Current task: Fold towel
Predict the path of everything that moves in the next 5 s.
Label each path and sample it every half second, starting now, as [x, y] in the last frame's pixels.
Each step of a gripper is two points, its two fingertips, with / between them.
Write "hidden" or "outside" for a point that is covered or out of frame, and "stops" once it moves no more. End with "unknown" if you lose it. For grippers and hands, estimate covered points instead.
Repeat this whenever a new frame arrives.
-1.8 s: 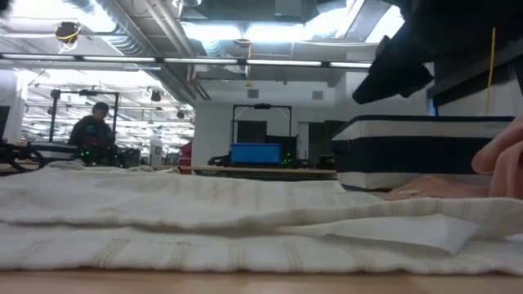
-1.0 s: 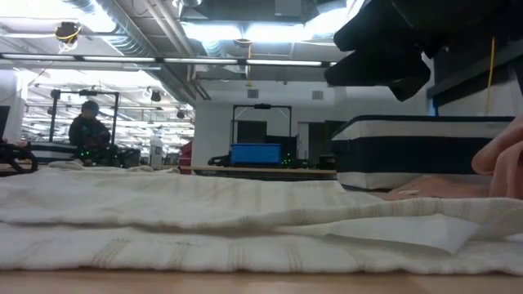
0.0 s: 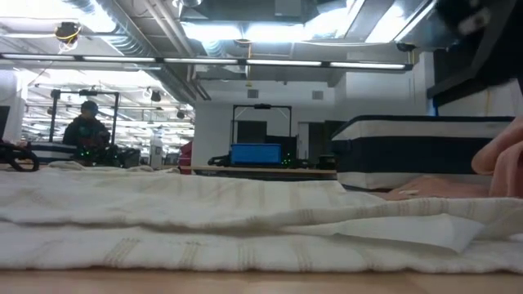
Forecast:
cream striped towel: [248, 211] [248, 211] [245, 201] [230, 164] [221, 151] [221, 148] [221, 145] [224, 143] [238, 143] [251, 163] [250, 188]
robot's left gripper: outside outside outside outside outside [120, 2]/[120, 2] outside outside outside outside outside
robot's right gripper: outside/[475, 66] outside/[468, 173] [472, 203]/[453, 195] [382, 9]/[381, 9] [343, 16]/[343, 16] [326, 27]/[326, 27] [341, 1]/[341, 2] outside outside outside outside

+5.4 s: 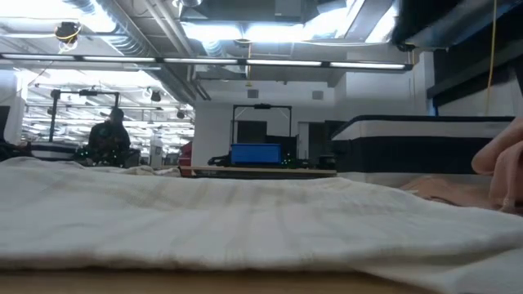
cream striped towel: [245, 216] [245, 216] [245, 216] [245, 219] [245, 220] [247, 224] [249, 229] stops
robot's left gripper: outside [27, 141]/[34, 147] [46, 179]/[57, 187] [49, 172]/[58, 181] outside outside outside [25, 188]/[29, 189] [41, 191]/[46, 192] stops
robot's right gripper: outside/[393, 34] [338, 70]/[318, 107] [506, 238]/[417, 224] [472, 178]/[401, 181] [266, 148]/[275, 149] [251, 182]/[260, 180] outside/[37, 29] outside outside outside outside

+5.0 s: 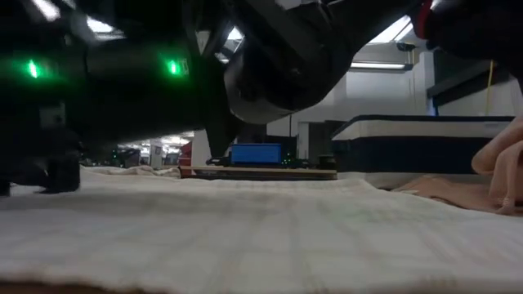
robot's left gripper: [42, 190]/[47, 191] [42, 190]/[47, 190] [33, 172]/[34, 175] [54, 114]/[49, 111] [101, 113]/[87, 100] outside outside outside outside outside outside
robot's right gripper: outside outside outside [197, 42]/[200, 50] [290, 98]/[292, 105] [315, 139]/[316, 140] [316, 140]/[317, 141] [332, 150]/[330, 150] [377, 167]/[361, 173] [403, 197]/[383, 195] [409, 179]/[388, 180]

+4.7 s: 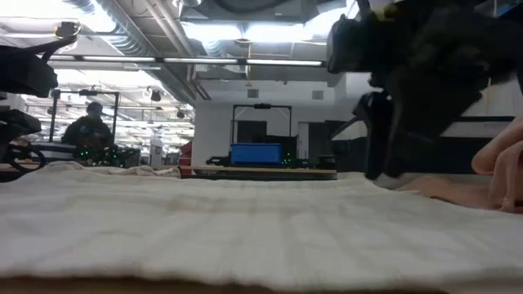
cream striped towel: [249, 226] [249, 226] [249, 226] [249, 227] [249, 227] [249, 228] [249, 226] [247, 210] [242, 173] [254, 112] [261, 137]
robot's right gripper: [388, 166]/[370, 170] [409, 191]/[389, 190] [393, 171]/[376, 176] [392, 218]/[375, 210] [397, 221]/[379, 212] [396, 222]/[379, 213] [406, 225]/[385, 215] [399, 220]/[396, 218] [389, 138]/[389, 138] [421, 14]/[420, 15] outside

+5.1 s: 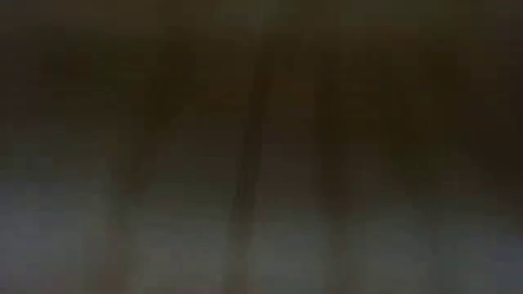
cream striped towel: [261, 147] [250, 172] [250, 192] [253, 201] [253, 202] [253, 202] [253, 202] [253, 202] [253, 201] [228, 197] [221, 194]
robot's left gripper: outside outside [8, 137]/outside [84, 81]/[81, 69] [129, 115]/[123, 110] [122, 133]/[112, 130] [125, 133]/[116, 131] [125, 133]/[116, 131] [125, 133]/[116, 131] [126, 132]/[117, 129] [141, 121]/[130, 112]
robot's right gripper: outside [389, 149]/[389, 149] [380, 138]/[376, 144] [382, 143]/[378, 149] [490, 128]/[476, 150] [479, 149]/[478, 164] [447, 80]/[461, 121] [423, 178]/[459, 221] [376, 192]/[410, 235] [331, 191]/[362, 227] [342, 207]/[344, 209]

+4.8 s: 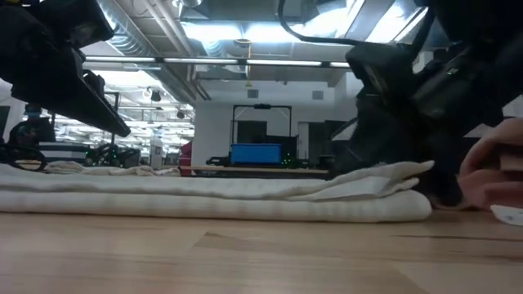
cream striped towel: [212, 195] [233, 193] [249, 185] [233, 168] [203, 161] [168, 158] [138, 158] [135, 167] [132, 168] [127, 171] [122, 174]
robot's left gripper: [128, 130]/[119, 127] [175, 133]/[165, 127] [243, 191]/[246, 197] [263, 178]/[267, 184] [106, 157]/[85, 155] [78, 187]/[54, 190] [79, 186]/[55, 189] [70, 175]/[41, 175] [0, 79]/outside [89, 52]/[71, 28] [111, 86]/[99, 74]
robot's right gripper: [332, 199]/[347, 214] [368, 176]/[369, 177] [381, 121]/[381, 122] [309, 44]/[310, 46] [289, 40]/[290, 42] [196, 38]/[197, 41] [121, 60]/[124, 64] [108, 76]/[122, 96] [103, 66]/[130, 106] [101, 59]/[131, 95] [152, 63]/[177, 87]

